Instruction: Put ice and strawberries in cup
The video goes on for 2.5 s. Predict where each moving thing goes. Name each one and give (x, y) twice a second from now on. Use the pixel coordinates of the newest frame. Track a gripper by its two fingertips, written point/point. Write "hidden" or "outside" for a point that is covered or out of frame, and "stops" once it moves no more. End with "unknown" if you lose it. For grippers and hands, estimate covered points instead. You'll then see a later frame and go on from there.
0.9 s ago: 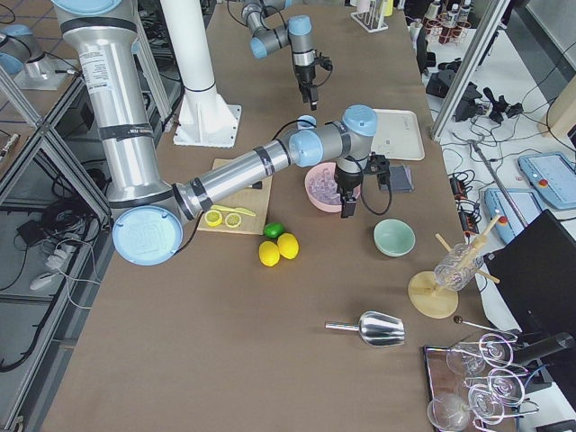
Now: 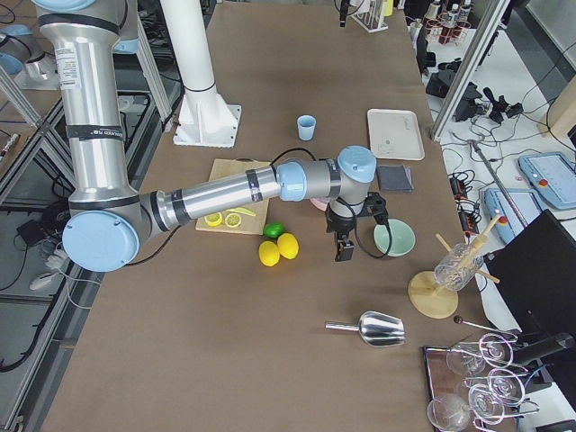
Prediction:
robot's left gripper: (342, 16)/(340, 28) outside outside stops
robot's right gripper: (330, 231)/(339, 257) (330, 245)/(339, 273) (330, 251)/(340, 279) stops

